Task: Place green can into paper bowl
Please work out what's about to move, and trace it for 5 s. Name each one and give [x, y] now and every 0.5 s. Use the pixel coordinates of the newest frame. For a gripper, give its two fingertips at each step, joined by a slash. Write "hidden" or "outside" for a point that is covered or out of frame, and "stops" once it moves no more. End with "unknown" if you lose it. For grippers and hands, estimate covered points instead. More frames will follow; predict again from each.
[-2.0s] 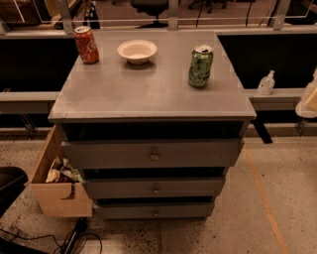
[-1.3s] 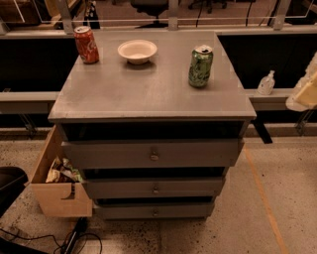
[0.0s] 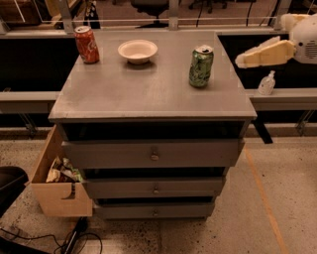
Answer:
green can: [201, 66] [201, 66] [201, 66] [201, 66] [201, 66] [201, 66] [201, 66] [201, 65] [200, 64] [199, 63] [189, 58]
robot gripper: [239, 61]/[284, 21] [237, 64]/[282, 25] [226, 70]/[271, 33] [213, 75]/[254, 44] [206, 76]/[244, 50] [198, 78]/[232, 53] [191, 73]/[219, 54] [190, 63]/[206, 52] [190, 62]/[204, 52] [190, 61]/[203, 52] [180, 55]/[193, 47]

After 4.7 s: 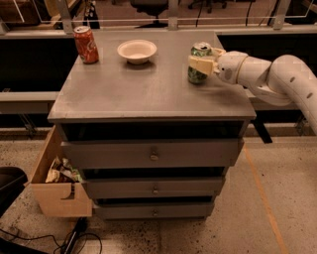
green can: [200, 63] [184, 55] [171, 51] [164, 50] [164, 50] [168, 27] [169, 15] [165, 11] [158, 15] [150, 23] [141, 31]
robot gripper: [190, 60]/[203, 51] [175, 53]/[188, 44] [162, 49]/[175, 41] [154, 49]/[167, 41] [154, 49]/[167, 40] [158, 27]/[172, 19] [157, 14]/[171, 6] [153, 9]/[167, 2] [147, 11]/[160, 5] [139, 20]/[154, 14] [131, 29]/[147, 23]

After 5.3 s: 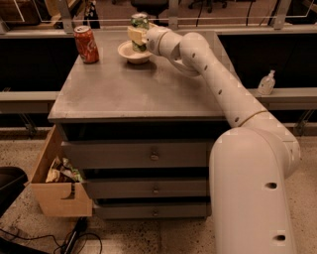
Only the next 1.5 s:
robot gripper: [129, 31]/[145, 25] [128, 33]/[144, 27] [126, 34]/[142, 28] [123, 34]/[141, 28]

